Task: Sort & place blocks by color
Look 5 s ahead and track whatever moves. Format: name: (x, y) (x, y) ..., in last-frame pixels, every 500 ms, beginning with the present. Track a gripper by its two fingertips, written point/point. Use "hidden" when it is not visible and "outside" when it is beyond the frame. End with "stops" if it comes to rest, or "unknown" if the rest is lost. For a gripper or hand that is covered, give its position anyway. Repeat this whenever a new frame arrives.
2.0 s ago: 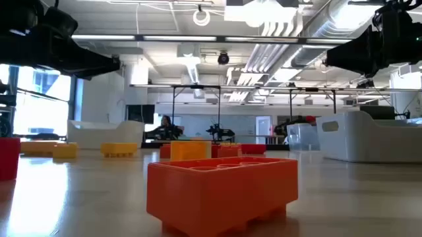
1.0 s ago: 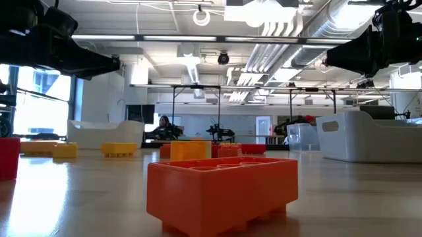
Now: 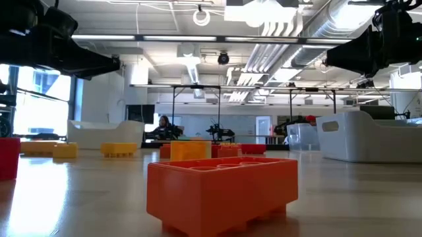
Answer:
robot's left gripper: (121, 68)/(117, 65) (121, 68)/(117, 65) (121, 68)/(117, 65) (121, 67)/(117, 64) (121, 68)/(117, 63) (121, 70)/(117, 61) (121, 71)/(117, 61) (120, 77)/(116, 68) (119, 81)/(116, 70) stops
robot's right gripper: (326, 55)/(326, 62) (326, 55)/(326, 62) (326, 55)/(326, 62) (326, 55)/(326, 62) (326, 53)/(326, 62) (334, 33)/(327, 51) (329, 16)/(321, 35) outside/(314, 17) outside/(324, 14) (379, 9)/(361, 34) outside

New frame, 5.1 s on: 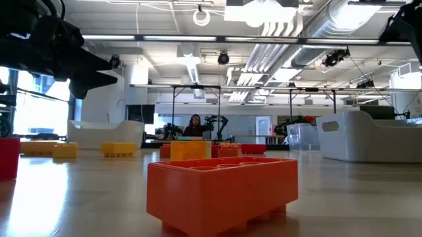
orange block: hidden hidden hidden hidden hidden (332, 90) (319, 84) (306, 79) (306, 97) (309, 121) (312, 138)
robot's left gripper: (119, 81)/(116, 70) (119, 81)/(116, 70) (119, 81)/(116, 70) (119, 81)/(116, 70) (119, 81)/(116, 70) (119, 81)/(116, 70) (119, 80)/(116, 71) (120, 73)/(116, 61) (118, 63)/(120, 55) (115, 85)/(123, 75) (111, 106)/(122, 97)
robot's right gripper: outside outside outside outside outside (305, 79)/(307, 80) (283, 64)/(286, 63) (295, 75)/(299, 74) (314, 99)/(318, 98) (314, 125)/(318, 123) (314, 139)/(318, 138)

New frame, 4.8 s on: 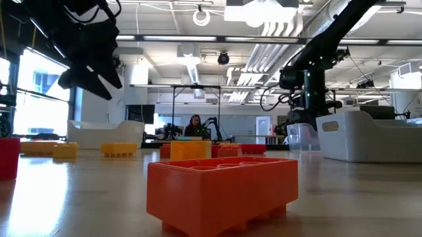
orange block: (311, 132) (313, 145) stops
yellow block: (119, 149) (119, 149) (119, 149) (119, 149) (119, 149) (120, 148) (121, 145) (127, 133) (126, 104) (120, 98) (121, 107)
robot's left gripper: (113, 99)/(123, 90) (109, 113)/(120, 104) (106, 125)/(119, 118) (109, 137)/(123, 132) (114, 143)/(128, 139) (111, 152)/(123, 152) (115, 152)/(120, 153) (123, 136)/(128, 135) (126, 103)/(131, 102) (109, 98)/(116, 99) (114, 109)/(120, 110)
robot's right gripper: (315, 137)/(318, 135) (312, 139)/(317, 137) (306, 127)/(315, 125) (298, 107)/(308, 107) (296, 105)/(306, 105) (295, 105)/(305, 105) (284, 101)/(294, 102) (275, 96)/(285, 99) (261, 86)/(270, 90) (255, 82)/(264, 87) (238, 87)/(247, 94)

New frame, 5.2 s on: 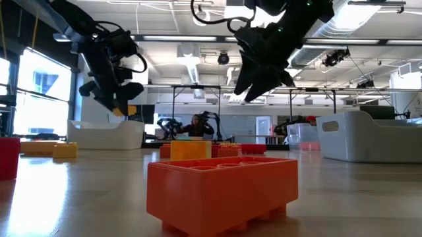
red block: (222, 151) (222, 151) (222, 151) (223, 151) (223, 151) (224, 151) (257, 120) (294, 94) (340, 92) (364, 99) hidden
robot's left gripper: (117, 112)/(124, 113) (115, 116)/(125, 117) (125, 101)/(135, 99) (125, 87)/(134, 81) (129, 86)/(137, 79) (133, 83)/(140, 75) (128, 85)/(134, 76) (111, 92)/(117, 85) (92, 98)/(90, 94) (91, 102)/(84, 100) (86, 111)/(79, 110)
robot's right gripper: (237, 95)/(246, 101) (234, 115)/(244, 119) (219, 120)/(229, 124) (215, 139)/(226, 140) (219, 156)/(228, 155) (224, 156)/(230, 155) (253, 120)/(258, 119) (296, 94)/(301, 92) (351, 94)/(357, 91) (375, 113)/(381, 109) (382, 130)/(391, 125)

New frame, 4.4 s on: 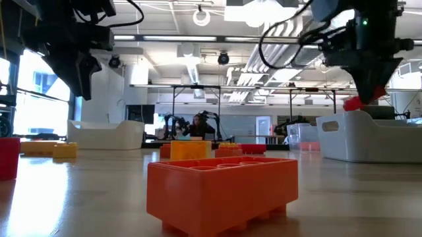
yellow block: (39, 148) (39, 148) (39, 148) (39, 148) (40, 148) (42, 149) (50, 141) (63, 129) (80, 115) (110, 95) (122, 97)
robot's left gripper: (91, 100)/(84, 98) (87, 111)/(80, 110) (64, 115)/(54, 115) (56, 129)/(43, 131) (53, 138)/(41, 140) (59, 146)/(49, 149) (53, 150)/(48, 152) (67, 139)/(62, 141) (97, 109)/(94, 110) (122, 82)/(121, 85) (123, 89)/(126, 92)
robot's right gripper: (367, 102)/(374, 99) (384, 130)/(391, 126) (379, 131)/(391, 123) (374, 131)/(387, 123) (373, 131)/(386, 124) (374, 131)/(387, 124) (375, 131)/(388, 124) (373, 121)/(381, 118) (350, 103)/(359, 104) (291, 65)/(297, 72) (262, 23)/(264, 31)

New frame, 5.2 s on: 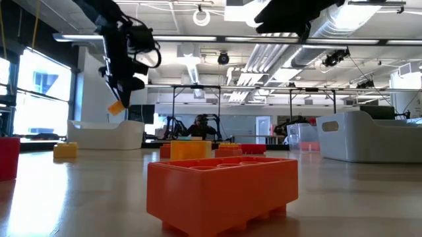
yellow block: (118, 107) (114, 116) (112, 122) hidden hidden hidden hidden hidden hidden hidden hidden
small orange block: (229, 153) (229, 153) (229, 153) (229, 153) (229, 153) (229, 153) (229, 153) (231, 153) (253, 134) (280, 111) (307, 88)
robot's left gripper: (119, 101)/(123, 104) (116, 116)/(119, 119) (114, 115)/(120, 120) (116, 108)/(121, 113) (132, 75)/(139, 75) (132, 59)/(138, 56) (132, 59)/(138, 56) (132, 59)/(138, 56) (128, 62)/(134, 59) (121, 76)/(127, 74) (117, 82)/(123, 77)
robot's right gripper: (255, 23)/(257, 31) (242, 44)/(245, 53) (226, 74)/(229, 81) (222, 99)/(227, 105) (218, 97)/(225, 102) (215, 132)/(224, 134) (223, 157)/(232, 155) (226, 158)/(231, 157) (247, 115)/(252, 114) (273, 79)/(278, 77) (302, 93)/(307, 90)

